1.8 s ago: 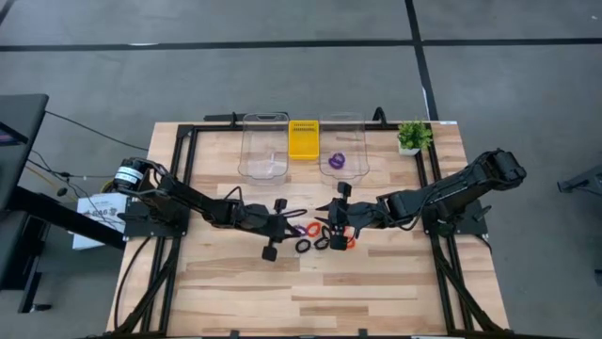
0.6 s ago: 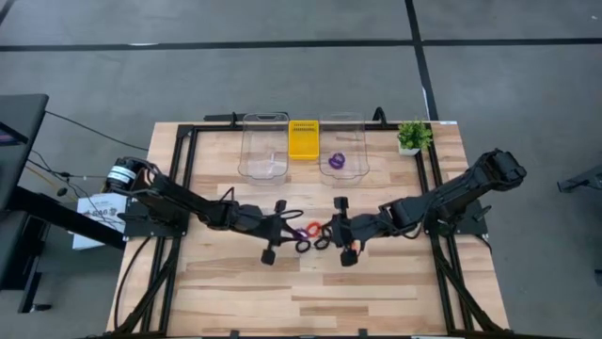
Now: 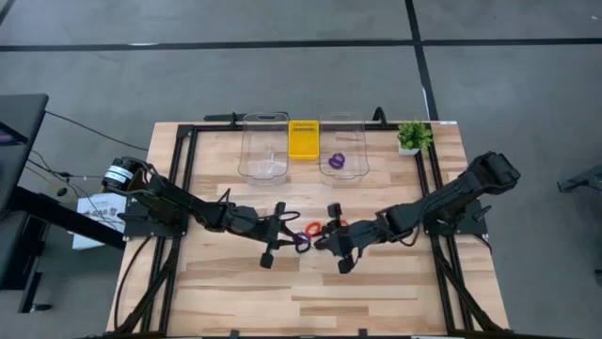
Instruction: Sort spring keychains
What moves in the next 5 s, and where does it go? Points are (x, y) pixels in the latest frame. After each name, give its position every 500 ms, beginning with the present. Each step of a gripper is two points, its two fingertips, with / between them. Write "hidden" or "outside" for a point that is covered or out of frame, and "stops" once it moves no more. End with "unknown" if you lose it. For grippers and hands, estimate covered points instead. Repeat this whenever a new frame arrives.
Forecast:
purple spring keychain: (302, 239) (302, 239) (302, 239) (302, 238) (307, 229) (331, 183) (343, 143) hidden hidden (345, 155) (345, 155)
robot's left gripper: (303, 241)/(302, 242) (303, 240)/(302, 242) (303, 240)/(302, 242) (303, 239)/(302, 243) (304, 225)/(303, 236) (301, 212)/(303, 225) (301, 213)/(302, 226) (301, 213)/(302, 226) (301, 213)/(302, 226) (299, 215)/(299, 228) (298, 221)/(297, 233)
robot's right gripper: (314, 244)/(312, 237) (307, 240)/(306, 234) (307, 240)/(306, 238) (306, 238)/(306, 237) (309, 233)/(309, 233) (339, 180)/(339, 180) (349, 143)/(349, 143) (346, 141)/(347, 139) (344, 143)/(348, 138) (345, 149)/(348, 144) (352, 202)/(353, 196)

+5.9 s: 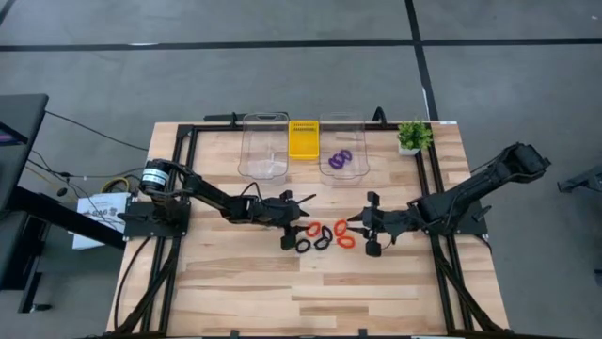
red spring keychain: (313, 229) (313, 229) (314, 228) (315, 225) (314, 226) (313, 233) (305, 226) (284, 202) (270, 179) (266, 160) (262, 155)
robot's left gripper: (309, 217)/(310, 227) (309, 212)/(310, 223) (316, 214)/(318, 225) (315, 217)/(316, 222) (315, 223)/(315, 223) (318, 229)/(318, 230) (310, 223)/(310, 225) (282, 195)/(282, 197) (269, 170)/(270, 171) (267, 156)/(268, 157) (262, 144)/(263, 145)

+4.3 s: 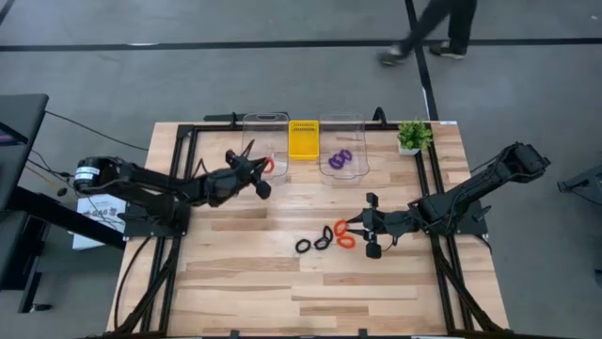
red spring keychain: (267, 166) (263, 153) (261, 158) stops
robot's left gripper: (268, 160)/(269, 160) (263, 147)/(264, 148) (261, 142)/(263, 144) (263, 146)/(267, 150) (272, 160)/(275, 165) (280, 206)/(282, 212) (282, 211)/(284, 217) stops
robot's right gripper: (346, 230)/(346, 223) (346, 230)/(346, 223) (346, 230)/(346, 223) (346, 232)/(346, 225) (348, 229)/(348, 223) (342, 221)/(343, 216) (343, 221)/(343, 219) (339, 214)/(339, 213) (337, 223)/(337, 223) stops

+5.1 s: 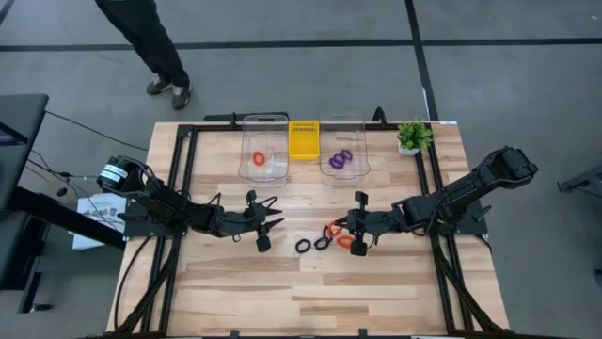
red spring keychain: (335, 229) (319, 200) (289, 161) (269, 149) (268, 159) stops
red spring keychain: (346, 242) (346, 242) (346, 242) (346, 242) (346, 242) (346, 242) (346, 242) (346, 241) (344, 240) (335, 233) (318, 233)
robot's right gripper: (335, 223)/(335, 223) (321, 194)/(322, 194) (287, 151)/(287, 151) (272, 145)/(273, 143) (284, 153)/(286, 145) (324, 189)/(323, 181) (346, 233)/(344, 226) (347, 246)/(347, 240) (348, 244)/(348, 240) (343, 237)/(343, 236) (319, 235)/(319, 235)

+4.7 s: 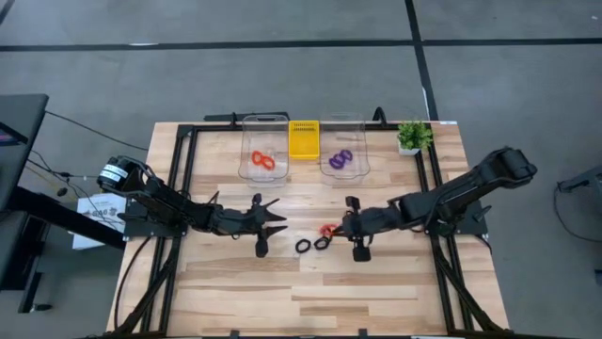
red spring keychain: (329, 230) (310, 234) (295, 237) (290, 235) (290, 228) (284, 204) (264, 156) (274, 158) (279, 159) stops
robot's left gripper: (287, 220)/(288, 226) (291, 221)/(291, 227) (295, 228)/(294, 235) (294, 232)/(293, 239) (294, 230)/(294, 230) (288, 206)/(288, 207) (263, 149)/(263, 150) (259, 149)/(262, 152) (262, 149)/(266, 155) (276, 184)/(277, 192) (288, 210)/(289, 218)
robot's right gripper: (333, 234)/(333, 234) (314, 240)/(314, 240) (300, 241)/(300, 241) (297, 235)/(297, 235) (298, 238)/(297, 234) (309, 236)/(304, 225) (319, 221)/(317, 211) (323, 222)/(321, 212) (329, 230)/(328, 221) (324, 238)/(323, 230) (324, 241)/(323, 233)

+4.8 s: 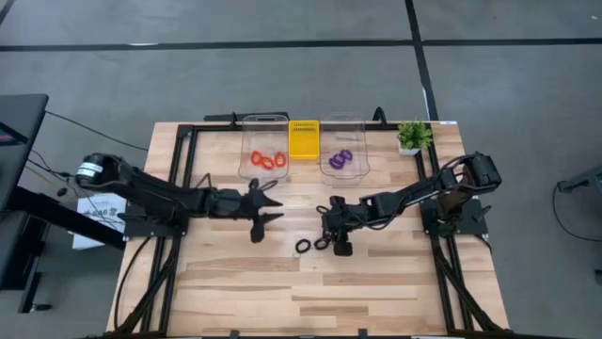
black spring keychain: (327, 234) (327, 234) (327, 235) (326, 235) (314, 231) (305, 158) (304, 132) hidden hidden hidden (310, 147)
robot's left gripper: (283, 205)/(284, 213) (291, 209)/(292, 217) (292, 210)/(293, 218) (292, 210)/(293, 218) (292, 212)/(292, 220) (291, 217)/(292, 225) (291, 217)/(291, 224) (291, 209)/(292, 217) (290, 210)/(292, 218) (290, 224)/(291, 231) (300, 242)/(301, 249)
robot's right gripper: (323, 236)/(322, 228) (325, 245)/(324, 237) (322, 244)/(321, 237) (320, 239)/(320, 238) (302, 215)/(302, 215) (297, 151)/(298, 150) (301, 129)/(301, 129) (298, 134)/(300, 131) (301, 141)/(303, 134) (312, 191)/(311, 183) (323, 232)/(321, 225)

